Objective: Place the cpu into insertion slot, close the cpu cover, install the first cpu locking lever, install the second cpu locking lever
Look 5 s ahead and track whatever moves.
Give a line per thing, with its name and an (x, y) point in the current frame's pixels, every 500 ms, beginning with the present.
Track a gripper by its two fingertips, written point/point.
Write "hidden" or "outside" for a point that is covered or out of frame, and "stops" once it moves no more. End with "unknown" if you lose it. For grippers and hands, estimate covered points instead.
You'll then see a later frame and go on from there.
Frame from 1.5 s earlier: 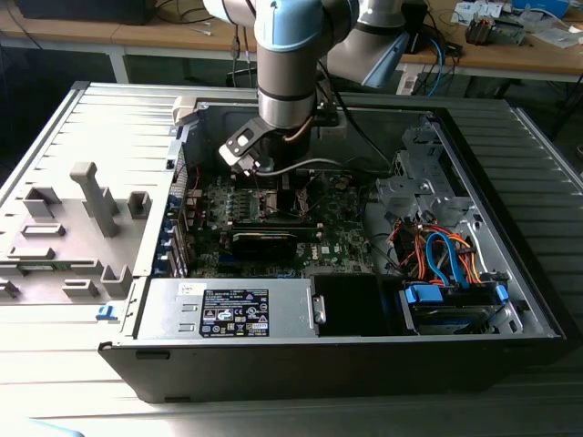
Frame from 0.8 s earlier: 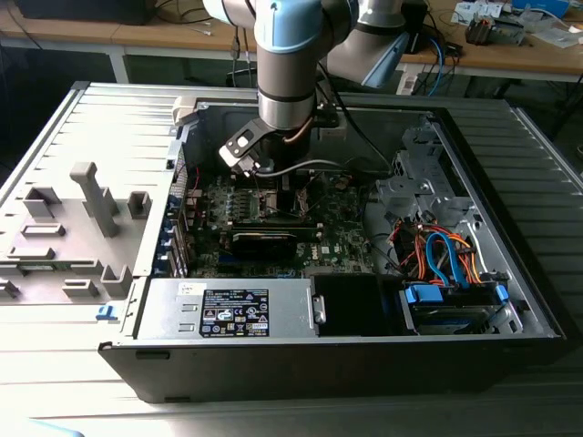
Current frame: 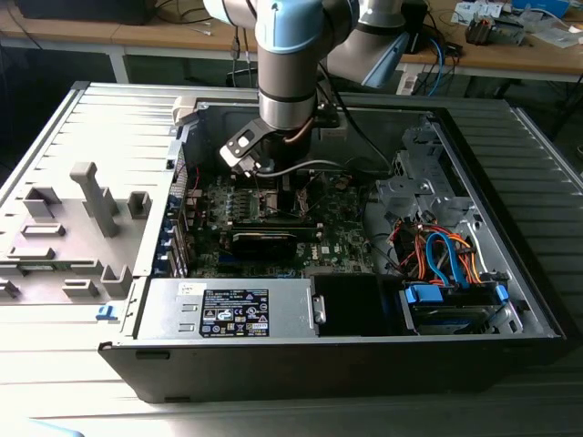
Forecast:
gripper: (285, 215)/(284, 197) (285, 215)/(284, 197) (285, 215)/(284, 197) (285, 215)/(284, 197) (285, 216)/(284, 195) (285, 217)/(284, 196) (285, 217)/(284, 196) (286, 215)/(285, 193) (286, 211)/(285, 190) (286, 202)/(286, 191) (287, 196)/(287, 196)

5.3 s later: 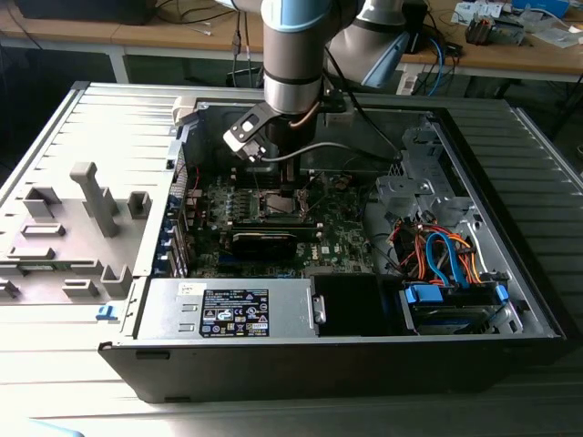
gripper: (287, 196)/(287, 196) (288, 195)/(288, 195) (288, 194)/(288, 194) (288, 193)/(288, 192) (288, 192)/(288, 192) (288, 191)/(288, 191) (288, 190)/(288, 190) (288, 188)/(288, 188) (288, 186)/(288, 186) stops

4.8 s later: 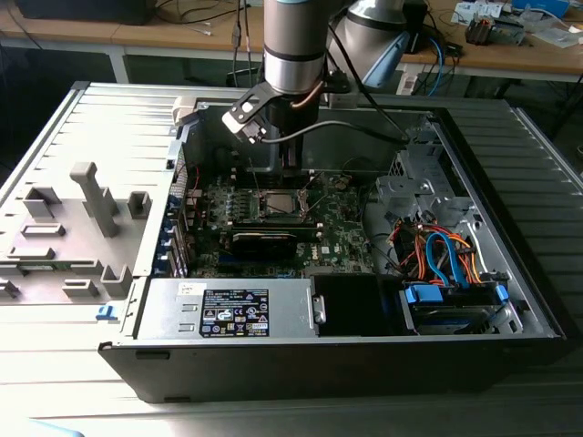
gripper: (289, 184)/(289, 183) (289, 182)/(289, 182) (289, 181)/(289, 181) (289, 178)/(289, 178) (289, 176)/(289, 176) (289, 174)/(289, 173) (290, 171)/(290, 171) (290, 168)/(290, 168) (290, 167)/(290, 166) stops

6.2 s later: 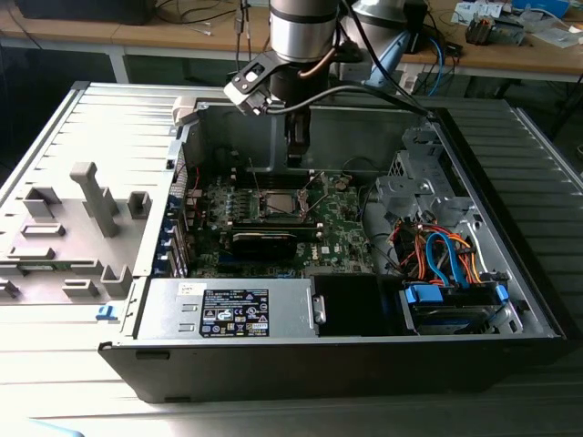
gripper: (292, 165)/(292, 165) (297, 166)/(297, 166) (304, 166)/(304, 166) (307, 167)/(307, 166) (312, 167)/(312, 167) (318, 167)/(318, 167) (326, 168)/(326, 168) (332, 170)/(332, 170) (340, 172)/(340, 172) (345, 176)/(345, 176) (344, 179)/(344, 179)

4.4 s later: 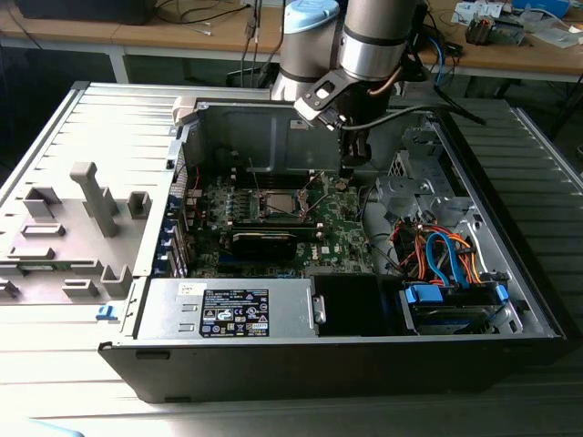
metal cpu socket cover: (315, 191) (315, 191) (315, 191) (315, 191) (315, 191) (314, 191) (313, 191) (311, 190) (306, 189) (298, 190) (291, 192)
gripper: (345, 176)/(345, 175) (344, 179)/(344, 179) (344, 181)/(344, 181) (344, 182)/(344, 182) (340, 183)/(340, 183) (339, 183)/(339, 182) (336, 183)/(336, 182) (331, 182)/(331, 182) (324, 182)/(324, 182) (318, 182)/(318, 182) (312, 183)/(312, 182)

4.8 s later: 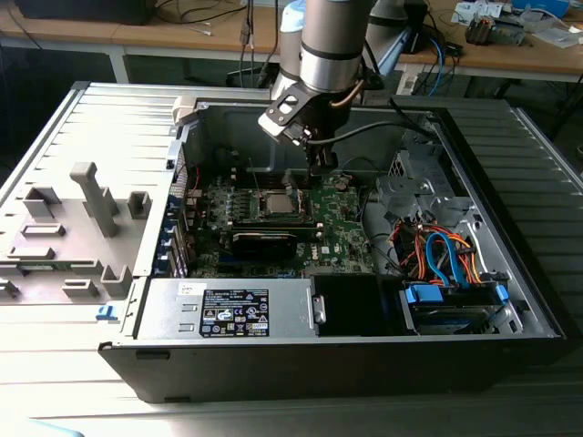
metal cpu socket cover: (293, 190) (289, 194) (284, 199) stops
gripper: (315, 183)/(315, 182) (308, 183)/(308, 183) (298, 186)/(298, 185) (291, 188)/(291, 188) (287, 189)/(287, 189) (284, 191)/(284, 190) (279, 192)/(279, 192) (276, 196)/(276, 196) (274, 199)/(274, 199) stops

